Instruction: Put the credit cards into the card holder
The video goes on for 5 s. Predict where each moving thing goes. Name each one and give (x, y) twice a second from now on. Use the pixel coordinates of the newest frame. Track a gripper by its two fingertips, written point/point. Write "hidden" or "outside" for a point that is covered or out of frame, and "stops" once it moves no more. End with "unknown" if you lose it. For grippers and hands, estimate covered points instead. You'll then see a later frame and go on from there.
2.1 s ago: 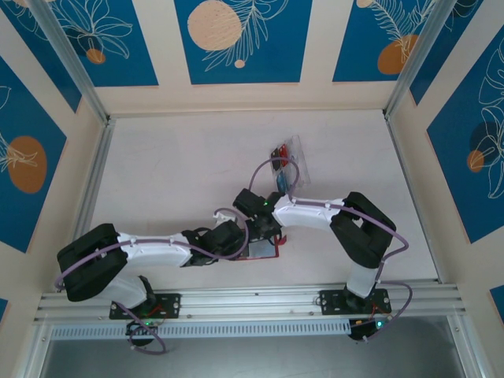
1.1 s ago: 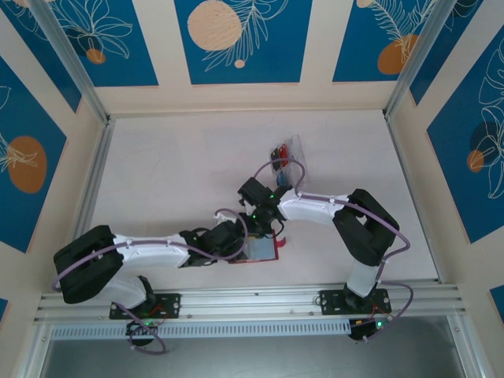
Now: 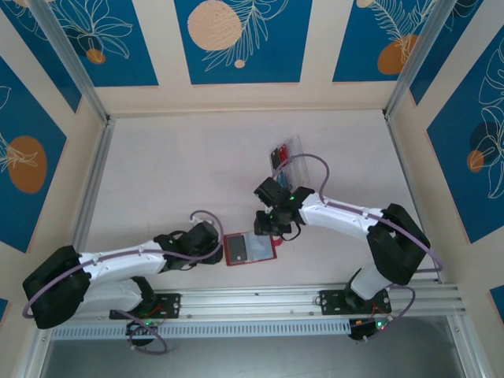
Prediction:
robot's right gripper: (259, 232)/(265, 232) (255, 240)/(264, 239) (240, 240)/(250, 239) (249, 230)/(260, 229) (252, 237)/(258, 235) (249, 236)/(249, 236) (238, 240)/(242, 240) (230, 243)/(240, 244) (226, 242)/(238, 244) (224, 241)/(237, 243) (218, 236)/(232, 239)

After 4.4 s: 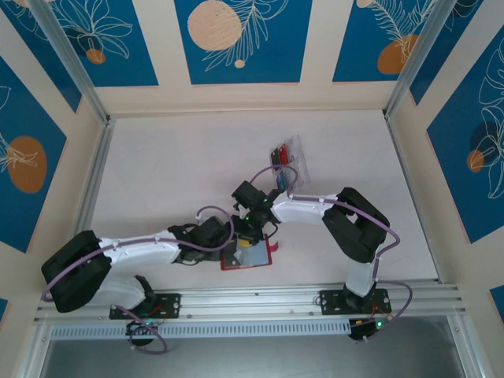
red card holder: (247, 252) (247, 252) (247, 252) (247, 252) (248, 252) (247, 246) (249, 237) stops
robot's left gripper: (206, 249)/(219, 251) (206, 248)/(219, 249) (203, 245)/(217, 244) (208, 242)/(223, 245) (212, 248)/(228, 254) (214, 245)/(225, 248) (215, 237)/(228, 240) (221, 227)/(235, 229) (224, 229)/(235, 231) stops
robot's right gripper: (225, 242)/(238, 244) (218, 237)/(232, 240) (211, 220)/(226, 221) (247, 235)/(248, 235) (256, 248)/(257, 248) (253, 239)/(254, 239) (259, 225)/(259, 225) (274, 181)/(281, 181) (287, 172)/(295, 172) (288, 175)/(295, 174) (287, 176)/(291, 176)

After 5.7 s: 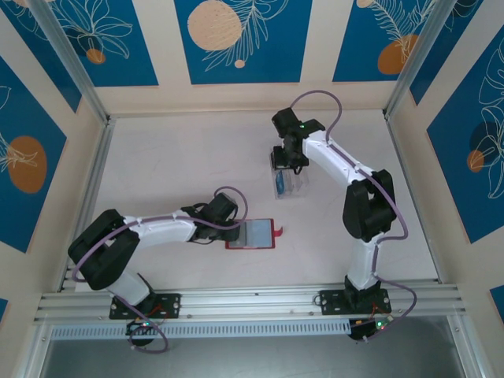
white patterned credit card: (287, 177) (266, 197) (257, 213) (252, 219) (250, 220) (252, 222) (251, 224) (250, 227) (251, 231) (250, 233) (248, 234)
robot's right gripper: (285, 166)/(286, 166) (267, 187)/(268, 187) (262, 221)/(262, 221) (256, 213)/(256, 213) (254, 217)/(254, 217) (256, 219)/(257, 219) (255, 220)/(255, 220) (255, 225)/(255, 226) (257, 231)/(257, 231) (254, 232)/(255, 232) (253, 233)/(253, 233)

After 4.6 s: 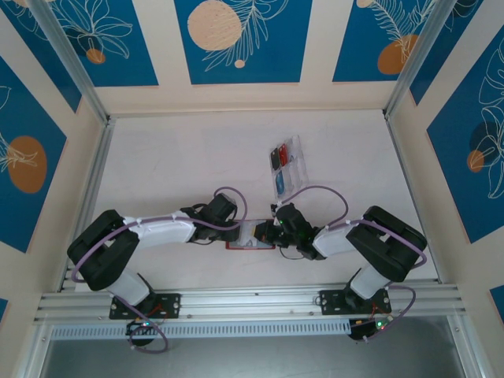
red card holder: (250, 234) (250, 234) (250, 234) (252, 236) (258, 238) stops
robot's right gripper: (254, 232)/(255, 232) (253, 233)/(253, 233) (246, 232)/(247, 233) (244, 233)/(247, 234) (247, 236)/(255, 237) (256, 236)/(263, 236) (259, 230)/(259, 230) (256, 236)/(256, 235) (253, 238)/(254, 238) (260, 227)/(265, 227) (259, 234)/(268, 232)

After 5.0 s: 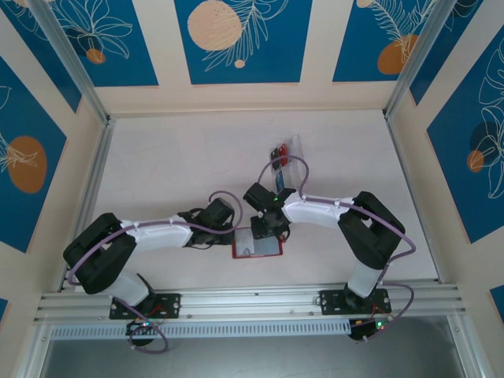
robot's left gripper: (228, 236)/(231, 236) (228, 236)/(231, 236) (228, 236)/(231, 236) (227, 235)/(232, 236) (218, 233)/(229, 233) (230, 236)/(240, 238) stops
robot's right gripper: (259, 234)/(268, 232) (263, 233)/(264, 233) (263, 232)/(263, 232) (238, 233)/(246, 232) (247, 231)/(248, 231) (256, 224)/(258, 224) (274, 181)/(283, 181) (278, 178)/(286, 176) (279, 179)/(285, 178) (279, 179)/(282, 179) (277, 178)/(278, 178)

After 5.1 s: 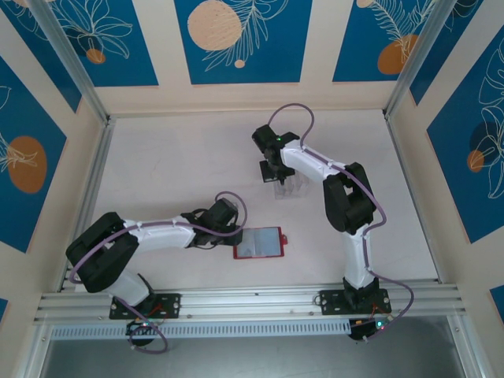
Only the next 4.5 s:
blue credit card: (275, 176) (272, 198) (268, 219) (261, 228) (259, 230) (259, 232) (260, 236) (260, 238) (259, 242) (257, 244)
robot's right gripper: (276, 177)/(277, 177) (270, 168)/(271, 168) (271, 222)/(272, 222) (262, 222)/(263, 222) (264, 225)/(264, 225) (263, 229)/(263, 229) (265, 233)/(266, 233) (265, 235)/(265, 235) (264, 239)/(264, 239) (262, 241)/(263, 241)

